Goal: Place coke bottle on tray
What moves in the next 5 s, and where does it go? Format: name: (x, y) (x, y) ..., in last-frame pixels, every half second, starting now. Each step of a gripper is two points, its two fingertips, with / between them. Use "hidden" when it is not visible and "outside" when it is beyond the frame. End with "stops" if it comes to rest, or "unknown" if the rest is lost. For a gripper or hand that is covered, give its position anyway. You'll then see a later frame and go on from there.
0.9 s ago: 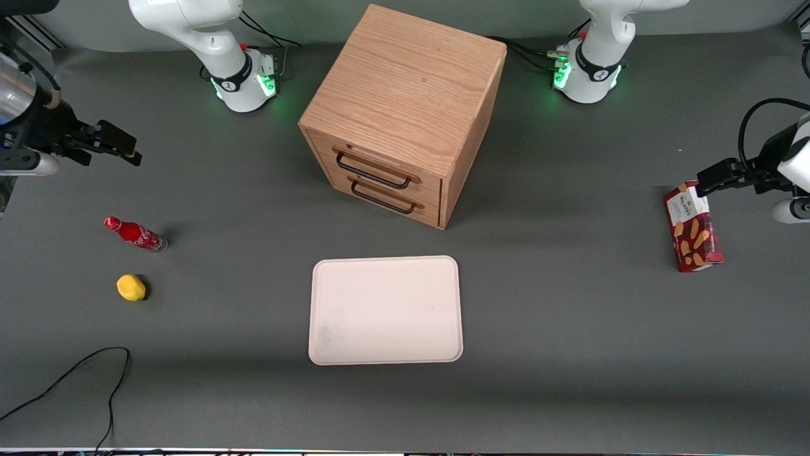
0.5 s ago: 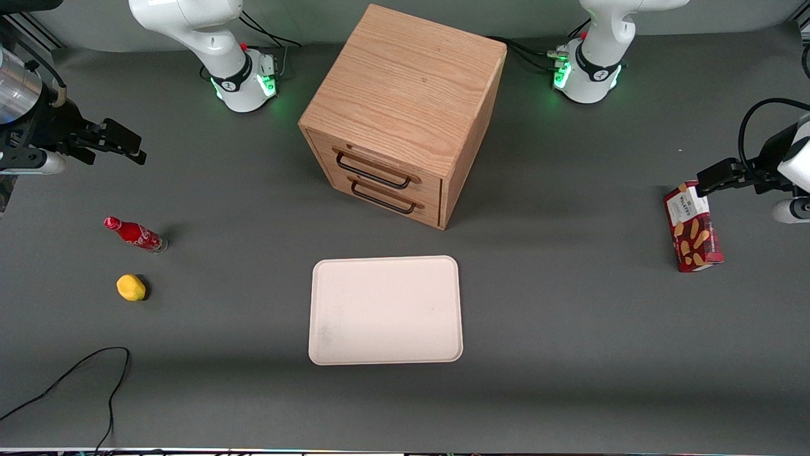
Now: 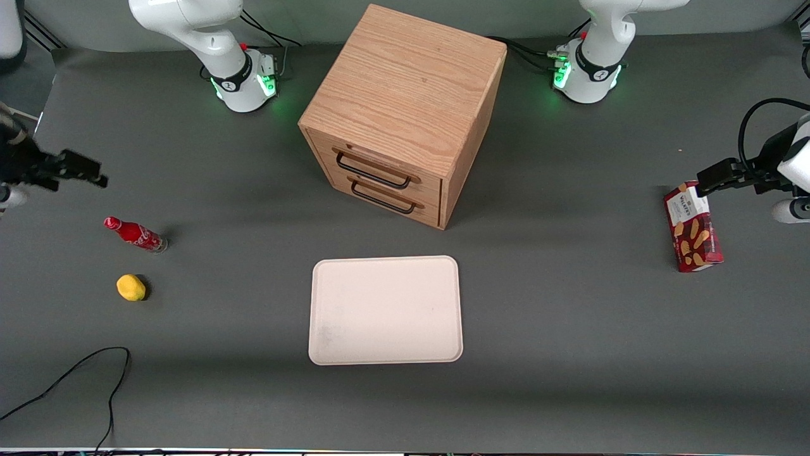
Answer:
red coke bottle: (138, 236) (138, 236) (138, 236) (138, 236) (138, 236) (136, 236) (133, 236) (111, 236) (113, 237) (201, 265) (273, 291)
gripper: (60, 187)/(105, 184) (59, 216)/(100, 209) (79, 222)/(117, 215) (93, 229)/(128, 222) (100, 230)/(132, 224) (114, 230)/(126, 227) (107, 232)/(119, 228) (78, 235)/(93, 229) (75, 231)/(92, 224) (169, 259)/(186, 253) (254, 284)/(270, 279)

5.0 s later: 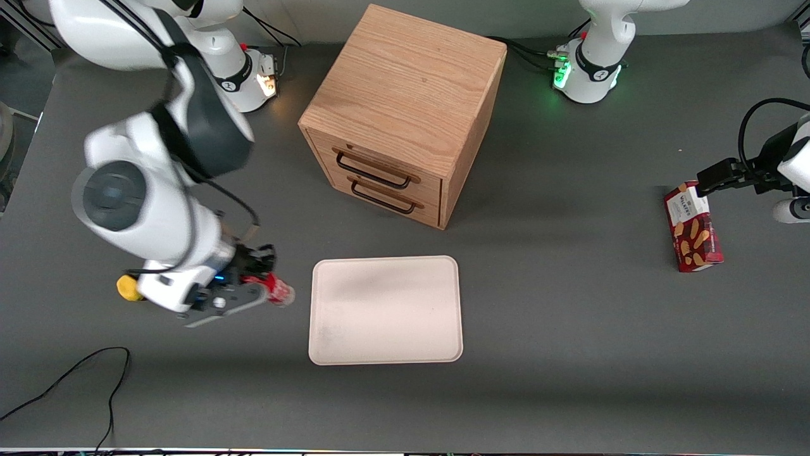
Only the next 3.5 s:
red coke bottle: (270, 289) (318, 322) (330, 328) stops
gripper: (248, 282)/(264, 277) (297, 316)/(311, 312) (312, 323)/(325, 319) (302, 329)/(330, 321) (294, 331)/(334, 322) (257, 296)/(299, 294) (182, 225)/(223, 229) (122, 166)/(164, 166)

